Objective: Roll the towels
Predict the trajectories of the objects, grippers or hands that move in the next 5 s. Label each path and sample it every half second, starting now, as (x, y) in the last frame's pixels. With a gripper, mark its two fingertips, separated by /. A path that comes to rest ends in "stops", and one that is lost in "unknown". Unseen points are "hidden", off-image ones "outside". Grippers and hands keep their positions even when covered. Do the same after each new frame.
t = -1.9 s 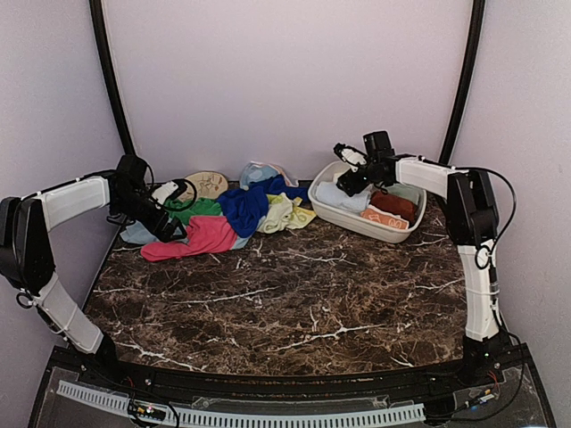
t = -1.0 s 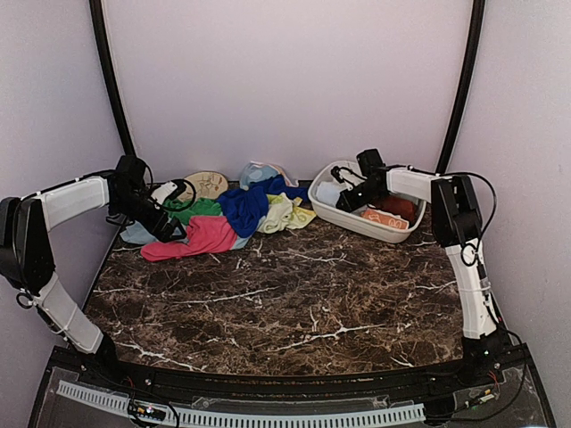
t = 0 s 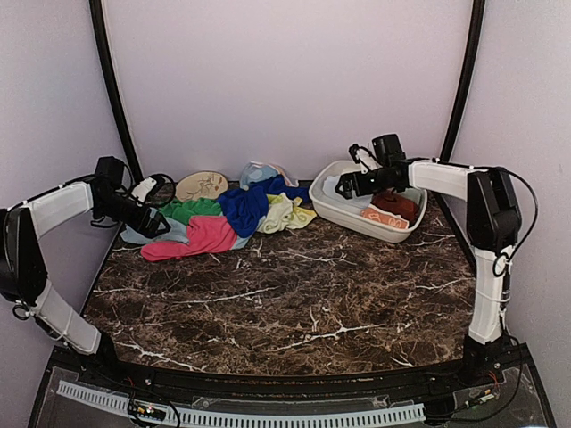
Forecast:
pink towel: (194, 239) (194, 239) (194, 239) (194, 239) (195, 240) (195, 232) (189, 185) (242, 249) (276, 293) (279, 297) (280, 295)
robot's left gripper: (148, 216)/(169, 229) (128, 209)/(152, 219) (146, 222)/(161, 226) (171, 240)/(180, 245) (185, 252)/(189, 255) (186, 215)/(186, 215) (180, 128)/(180, 128) (222, 157)/(222, 157) (263, 245)/(264, 254) (220, 282)/(223, 290) (230, 278)/(233, 282)
robot's right gripper: (336, 190)/(360, 185) (354, 166)/(384, 166) (358, 176)/(388, 181) (331, 194)/(364, 191) (327, 200)/(360, 196) (330, 199)/(360, 195) (333, 196)/(364, 192) (340, 190)/(371, 186) (349, 195)/(380, 191) (248, 287)/(274, 263) (266, 307)/(279, 296)

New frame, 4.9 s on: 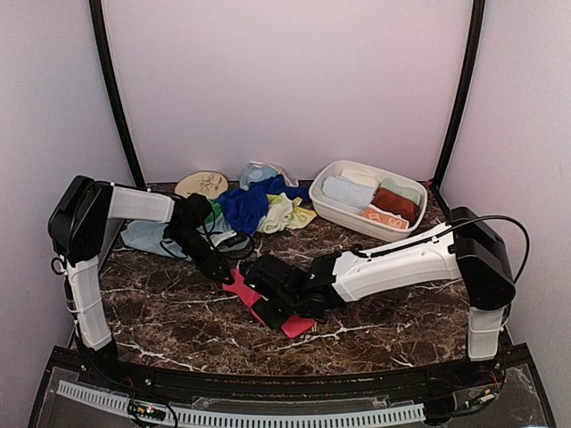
pink towel: (279, 297) (284, 285) (282, 267) (283, 264) (279, 287) (282, 299) (284, 298) stops
robot's left gripper: (228, 277)/(232, 283) (237, 262)/(237, 262) (202, 210)/(202, 210) (185, 208)/(186, 208) (163, 248)/(163, 248) (181, 252)/(190, 268) (184, 304)/(181, 320) (181, 301)/(177, 314) (182, 304)/(181, 305) (189, 273)/(189, 273) (187, 262)/(187, 262)
robot's right gripper: (260, 311)/(277, 296) (306, 272)/(307, 271) (369, 233)/(370, 232) (401, 227)/(402, 227) (404, 244)/(405, 244) (386, 262)/(405, 259) (364, 259)/(381, 255) (359, 261)/(373, 258) (356, 263)/(368, 260) (344, 279)/(360, 271) (341, 300)/(353, 290)

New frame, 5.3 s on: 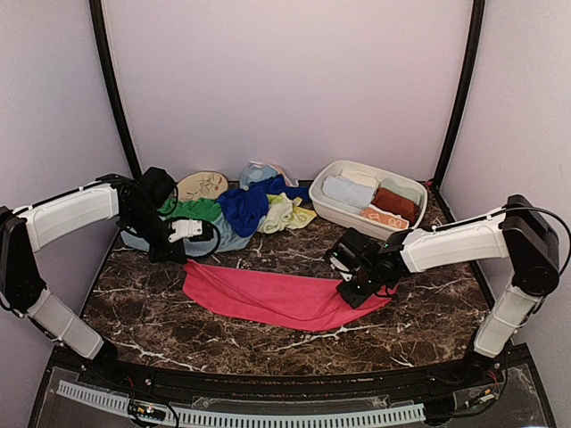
pink towel: (286, 297) (273, 284) (275, 265) (270, 267) (247, 312) (246, 312) (246, 311) stops
robot's left gripper: (185, 261)/(185, 261) (178, 226)/(178, 227) (156, 171)/(156, 172) (137, 209)/(137, 210) (149, 224)/(150, 225) (150, 226)/(150, 227) (150, 224)/(150, 225) (151, 223)/(151, 223) (149, 228)/(149, 229) stops
robot's right gripper: (348, 293)/(350, 292) (354, 255)/(355, 254) (382, 241)/(383, 240) (379, 285)/(391, 280) (345, 298)/(365, 283) (343, 325)/(358, 314) (351, 311)/(352, 311) (352, 292)/(367, 286) (350, 308)/(364, 301) (349, 317)/(361, 311) (357, 310)/(361, 309)

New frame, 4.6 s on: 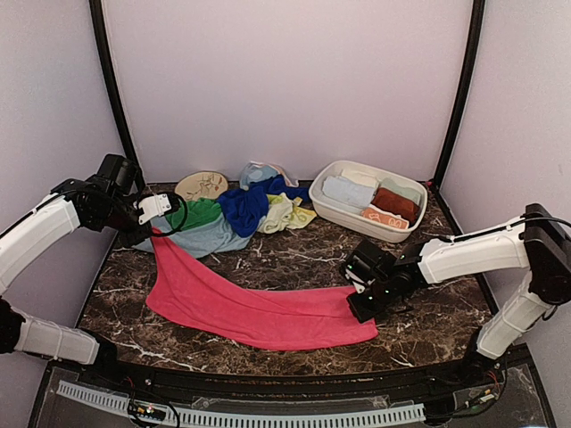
pink towel: (250, 309) (250, 309) (250, 309) (250, 309) (248, 295) (247, 288) stops
robot's right gripper: (354, 313)/(357, 311) (351, 313)/(368, 303) (349, 315)/(364, 307) (356, 311)/(357, 311) (364, 287)/(364, 287) (373, 283)/(374, 283) (364, 292)/(368, 291) (358, 284)/(365, 281) (363, 281)/(364, 280) (368, 260)/(368, 260) (368, 265)/(371, 264)

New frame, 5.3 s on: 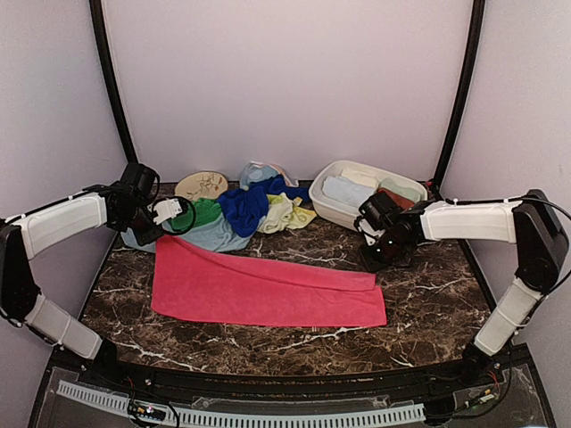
pink towel: (252, 286) (252, 286) (252, 286) (253, 284) (259, 276) (265, 268) (266, 229) (269, 255) (282, 294) (284, 290) (281, 267)
robot's left gripper: (155, 228)/(155, 229) (153, 228)/(154, 229) (153, 228)/(153, 229) (153, 228)/(153, 229) (153, 229)/(153, 229) (150, 204)/(150, 205) (107, 176)/(107, 176) (83, 191)/(83, 192) (146, 261)/(147, 261) (165, 234)/(165, 235) (168, 218)/(168, 218)
robot's right gripper: (365, 265)/(372, 263) (351, 270)/(368, 259) (351, 295)/(361, 283) (354, 285)/(359, 279) (356, 279)/(356, 278) (364, 228)/(365, 228) (397, 214)/(398, 214) (430, 208)/(430, 207) (394, 255)/(395, 254) (385, 241)/(386, 241) (382, 238)/(383, 237)

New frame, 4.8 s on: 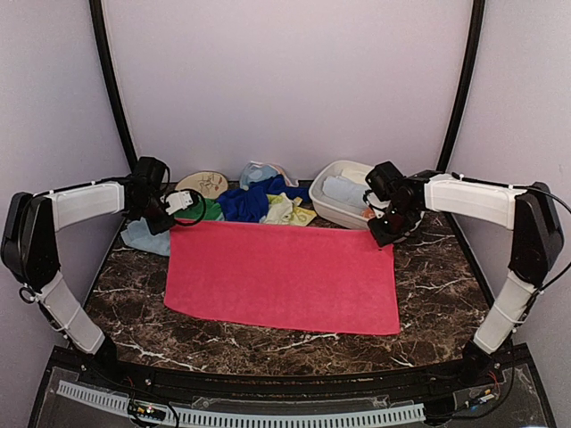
pink towel: (283, 276) (279, 255) (265, 257) (268, 289) (278, 288) (279, 288) (281, 300) (282, 306) stops
robot's left gripper: (167, 219)/(168, 220) (159, 206)/(159, 207) (99, 200)/(100, 201) (116, 243)/(116, 244) (153, 232)/(153, 233) (158, 231)/(159, 232) (159, 266)/(159, 267) (156, 281)/(157, 282) (155, 299)/(155, 300) (150, 279)/(151, 305) (180, 275)/(181, 289)
robot's right gripper: (383, 237)/(384, 237) (382, 226)/(383, 226) (416, 220)/(416, 220) (408, 234)/(409, 234) (382, 247)/(382, 247) (383, 247)/(384, 246) (386, 274)/(387, 274) (393, 297)/(393, 297) (392, 318)/(394, 318) (381, 311)/(404, 303) (380, 294)/(397, 293)

